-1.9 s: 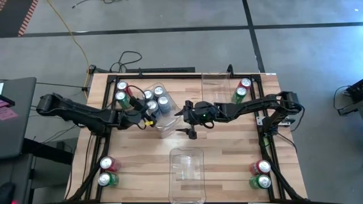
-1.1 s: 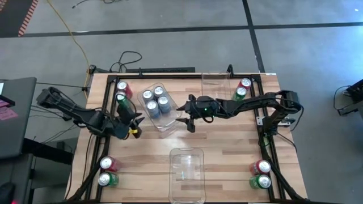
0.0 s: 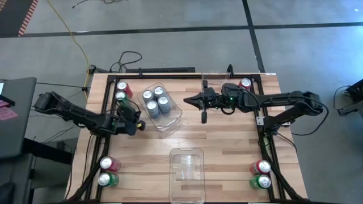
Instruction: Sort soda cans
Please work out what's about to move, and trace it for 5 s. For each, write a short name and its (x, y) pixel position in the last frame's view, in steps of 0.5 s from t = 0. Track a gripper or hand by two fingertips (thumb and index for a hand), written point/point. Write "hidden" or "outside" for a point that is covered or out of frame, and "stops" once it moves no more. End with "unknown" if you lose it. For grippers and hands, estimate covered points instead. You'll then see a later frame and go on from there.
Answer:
clear plastic bin: (160, 108) (160, 108) (161, 106) (162, 105) (162, 105) (161, 105) (159, 105) (157, 101) (157, 92) stops
silver soda can: (149, 100) (150, 99) (152, 97) (153, 96) (153, 96) (152, 95) (151, 95) (152, 90) (154, 82) (154, 79) (154, 78)
silver soda can: (160, 96) (161, 95) (162, 94) (163, 93) (163, 93) (163, 94) (162, 95) (163, 91) (164, 83) (165, 80) (165, 80)
silver soda can: (153, 109) (153, 109) (155, 107) (155, 106) (155, 106) (154, 106) (152, 106) (151, 100) (151, 91) stops
silver soda can: (164, 105) (164, 105) (166, 104) (167, 103) (167, 103) (165, 104) (163, 105) (163, 101) (163, 92) stops
robot's left gripper: (142, 111)/(142, 111) (143, 106)/(143, 106) (144, 101)/(144, 101) (147, 95)/(147, 95) (155, 107)/(155, 107) (155, 124)/(155, 124) (159, 133)/(159, 133) (152, 124)/(152, 124) (149, 111)/(149, 111) (148, 107)/(148, 107) (132, 92)/(139, 98)
robot's right gripper: (184, 101)/(184, 100) (184, 101)/(184, 101) (184, 101)/(184, 101) (184, 102)/(184, 102) (188, 108)/(188, 108) (182, 111)/(182, 111) (172, 115)/(172, 115) (172, 112)/(172, 112) (178, 114)/(178, 114) (179, 113)/(179, 112) (178, 109)/(178, 108)

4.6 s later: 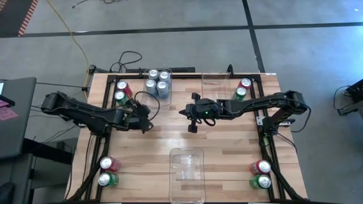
robot's left gripper: (148, 108)/(149, 108) (128, 88)/(136, 94) (118, 81)/(131, 86) (118, 81)/(131, 86) (120, 81)/(132, 85) (118, 83)/(131, 86) (121, 75)/(135, 80) (117, 75)/(131, 81) (114, 81)/(128, 85) (118, 85)/(131, 88) (119, 82)/(132, 86)
robot's right gripper: (179, 113)/(179, 112) (178, 108)/(178, 107) (180, 106)/(181, 103) (181, 111)/(184, 100) (184, 115)/(187, 103) (183, 115)/(186, 102) (183, 115)/(186, 103) (184, 117)/(186, 105) stops

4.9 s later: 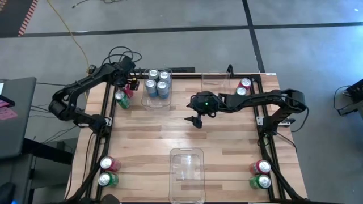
red soda can: (126, 90) (126, 90) (126, 89) (123, 91) (122, 93) (135, 96) (159, 105) (184, 99) (205, 84) (208, 84) (201, 87)
green soda can: (123, 100) (123, 100) (122, 101) (121, 104) (120, 108) stops
robot's left gripper: (119, 82)/(132, 86) (120, 84)/(131, 87) (121, 83)/(130, 86) (115, 83)/(125, 87) (111, 85)/(122, 91) (122, 87)/(131, 95) (157, 96)/(161, 107) (187, 92)/(189, 104) (204, 73)/(206, 85) (208, 73)/(209, 84) (201, 78)/(201, 88)
robot's right gripper: (184, 119)/(187, 107) (184, 119)/(187, 107) (185, 120)/(187, 107) (184, 119)/(186, 107) (184, 119)/(186, 106) (189, 125)/(190, 112) (206, 129)/(209, 116) (216, 133)/(222, 120) (223, 134)/(230, 121) (227, 136)/(235, 125) (227, 137)/(236, 127)

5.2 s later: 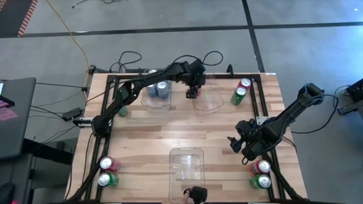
clear plastic bin: (207, 93) (203, 94) (203, 94) (202, 94) (202, 93) (202, 93) (202, 93) (202, 93) (200, 93) (190, 93) (186, 92)
red soda can: (196, 88) (193, 85) (193, 83) (192, 83) (191, 82) (191, 82) (191, 82) (191, 82) (190, 82) (184, 82) (179, 80)
human hand: (194, 203)/(188, 192) (190, 203)/(184, 190) (188, 203)/(181, 188) (184, 202)/(178, 185) (181, 203)/(175, 186) outside outside outside outside outside outside
robot's left gripper: (197, 80)/(196, 90) (195, 79)/(195, 90) (191, 74)/(193, 85) (189, 71)/(192, 82) (187, 69)/(189, 81) (183, 68)/(187, 81) (165, 88)/(168, 97) (161, 108)/(161, 110) (159, 114)/(159, 115) (159, 116)/(159, 117) (158, 119)/(158, 120)
robot's right gripper: (227, 137)/(236, 127) (227, 137)/(235, 127) (227, 137)/(235, 127) (226, 138)/(235, 128) (223, 132)/(232, 122) (214, 104)/(224, 97) (219, 86)/(222, 84) (216, 84)/(216, 84) (213, 91)/(213, 91) (203, 91)/(203, 91) (198, 89)/(199, 89)

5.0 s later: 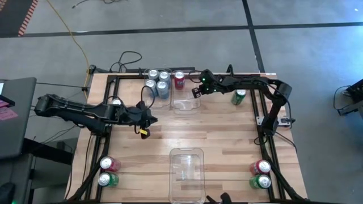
red soda can: hidden hidden hidden (243, 87) hidden hidden (243, 86) (241, 86) (240, 85) (231, 81) (221, 76)
robot's left gripper: (158, 119)/(158, 120) (158, 119)/(158, 120) (160, 113)/(160, 114) (161, 109)/(162, 111) stops
robot's right gripper: (198, 89)/(199, 89) (197, 91)/(198, 91) (207, 86)/(207, 86) (208, 77)/(208, 77) (226, 86)/(226, 86) (230, 82)/(241, 79) (235, 82)/(249, 82) (236, 85)/(250, 84) (233, 84)/(247, 84) (228, 82)/(237, 82) (217, 80)/(226, 78)

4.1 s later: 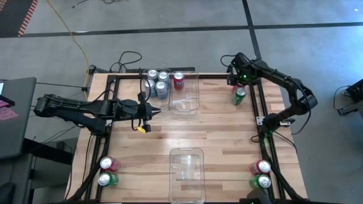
red soda can: (239, 85) (229, 80) (219, 75) (207, 72) (192, 76) (191, 81) stops
robot's left gripper: (161, 110)/(161, 111) (161, 110)/(161, 111) (161, 110)/(161, 111) (148, 105)/(148, 106) (143, 103)/(143, 104) (142, 103)/(143, 104) (142, 103)/(143, 104) (142, 103)/(143, 104) (143, 105)/(143, 106) (140, 103)/(141, 105) (139, 118)/(141, 123)
robot's right gripper: (233, 84)/(246, 84) (226, 83)/(235, 82) (216, 76)/(225, 74) (206, 70)/(215, 67) (190, 75)/(197, 69) (190, 81)/(197, 75) (188, 82)/(195, 76) (186, 82)/(196, 74) (207, 87)/(218, 77) (204, 105)/(215, 95) (200, 101)/(211, 91)

